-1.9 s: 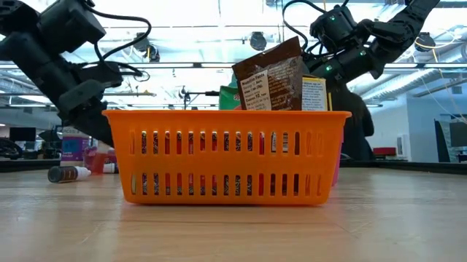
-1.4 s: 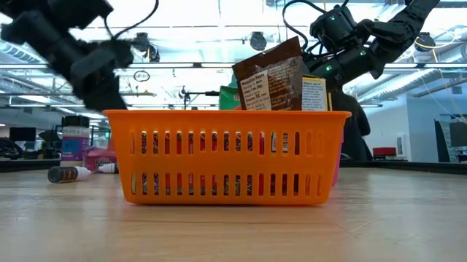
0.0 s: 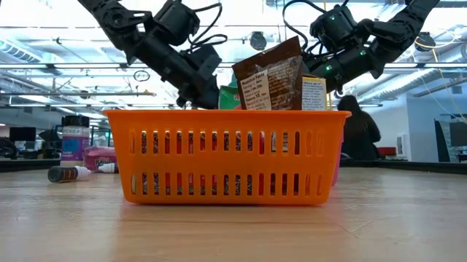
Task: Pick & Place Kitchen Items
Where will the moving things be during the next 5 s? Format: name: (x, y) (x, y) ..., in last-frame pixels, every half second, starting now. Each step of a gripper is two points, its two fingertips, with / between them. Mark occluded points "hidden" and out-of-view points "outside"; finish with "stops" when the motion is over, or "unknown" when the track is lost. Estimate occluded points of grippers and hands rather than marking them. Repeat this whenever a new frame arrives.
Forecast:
robot's left gripper: (229, 110)/(231, 109) (226, 114)/(232, 111) (205, 127)/(210, 125) (155, 105)/(160, 106) (101, 90)/(107, 89) (78, 89)/(88, 88) (68, 105)/(85, 105) (72, 106)/(90, 106) (73, 117)/(92, 119) (77, 119)/(96, 122) (78, 117)/(97, 120)

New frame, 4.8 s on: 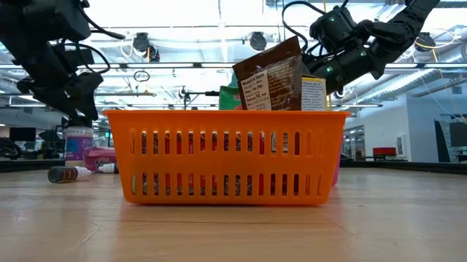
spice jar with purple label: (79, 144) (79, 144) (80, 144) (80, 144) (81, 143) (93, 132) (117, 106) (140, 79) (164, 68) (187, 82) (189, 83)
pink snack packet: (103, 159) (103, 159) (103, 159) (103, 159) (103, 159) (115, 158) stops
robot's left gripper: (78, 118)/(97, 120) (81, 114)/(100, 117) (75, 120)/(95, 124) (75, 133)/(95, 138) (80, 136)/(92, 139) (93, 125)/(103, 126) (121, 96)/(127, 91) (151, 58)/(148, 40) (174, 50)/(169, 28) (192, 80)/(189, 65) (193, 83)/(191, 69)

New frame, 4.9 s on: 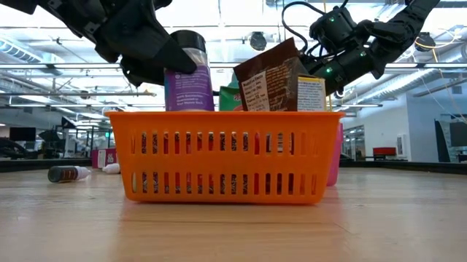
spice jar with purple label: (189, 83) (190, 82) (197, 77) (203, 72) (203, 71) (207, 67) (224, 50) (241, 33) (269, 57) (295, 82) (303, 78)
brown snack pouch: (270, 92) (269, 92) (269, 92) (269, 92) (269, 92) (269, 92) (269, 92) (269, 92) (271, 97) (272, 103) (271, 101)
robot's left gripper: (193, 82)/(191, 68) (192, 84)/(190, 70) (197, 74)/(190, 52) (209, 38)/(196, 0) (210, 37)/(197, 1) (212, 52)/(199, 19) (227, 42)/(219, 18) (241, 21)/outside (281, 35)/(278, 2) (294, 70)/(295, 47) (282, 49)/(274, 5)
robot's right gripper: (273, 105)/(276, 109) (273, 105)/(277, 109) (274, 105)/(277, 109) (274, 105)/(277, 109) (274, 106)/(277, 110) (274, 106)/(277, 110) (275, 107)/(278, 111) (275, 108)/(279, 111) (275, 108)/(278, 111) (275, 108)/(279, 111) (283, 110)/(286, 114)

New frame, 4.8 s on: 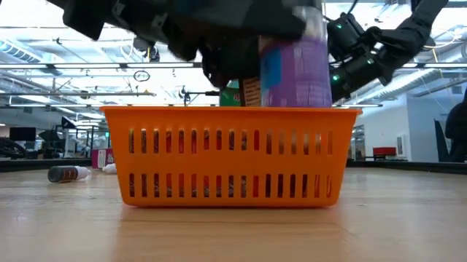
spice jar with purple label: (295, 61) (312, 98) stops
small dark bottle with white cap: (119, 169) (119, 169) (119, 169) (119, 169) (119, 169) (119, 169) (119, 169) hidden (153, 92) (196, 105) hidden
robot's left gripper: (293, 57)/(291, 20) (255, 49)/(249, 17) (156, 82)/(159, 78) (119, 112)/(126, 117) (108, 151)/(119, 152) (106, 170)/(118, 169) (112, 169)/(113, 169) (117, 155)/(118, 155) (148, 93)/(148, 93) (191, 105)/(192, 104) (211, 125)/(211, 125)

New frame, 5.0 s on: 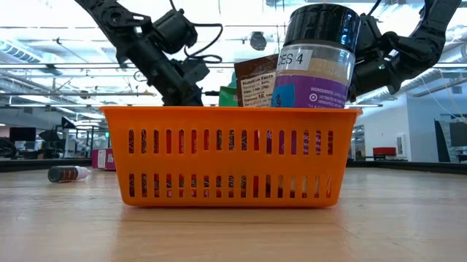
small brown bottle with white cap: (69, 174) (69, 174) (69, 174) (69, 174) (69, 174) (69, 174) (69, 174) (69, 174) (72, 174) (79, 166) (110, 134)
robot's left gripper: (211, 125)/(211, 125) (216, 129)/(220, 126) (203, 128)/(207, 125) (179, 96)/(181, 93) (136, 88)/(133, 82) (92, 114)/(91, 105) (68, 146)/(69, 138) (66, 169)/(71, 163) (64, 188)/(69, 185) (70, 175)/(71, 174) (92, 140)/(93, 138)
robot's right gripper: (280, 103)/(283, 107) (281, 104)/(283, 108) (288, 103)/(290, 107) (316, 79)/(315, 84) (332, 80)/(330, 82) (344, 98)/(343, 100) stops

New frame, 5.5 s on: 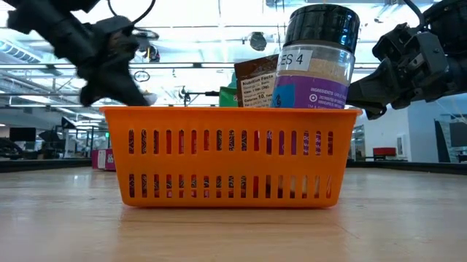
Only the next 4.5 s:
robot's left gripper: (144, 106)/(145, 104) (187, 97)/(188, 95) (212, 108)/(213, 106) (230, 121)/(231, 120) (227, 122)/(232, 118) (202, 135)/(206, 132) (150, 119)/(151, 119) (124, 133)/(119, 137) (122, 144)/(114, 152) (123, 150)/(116, 160)

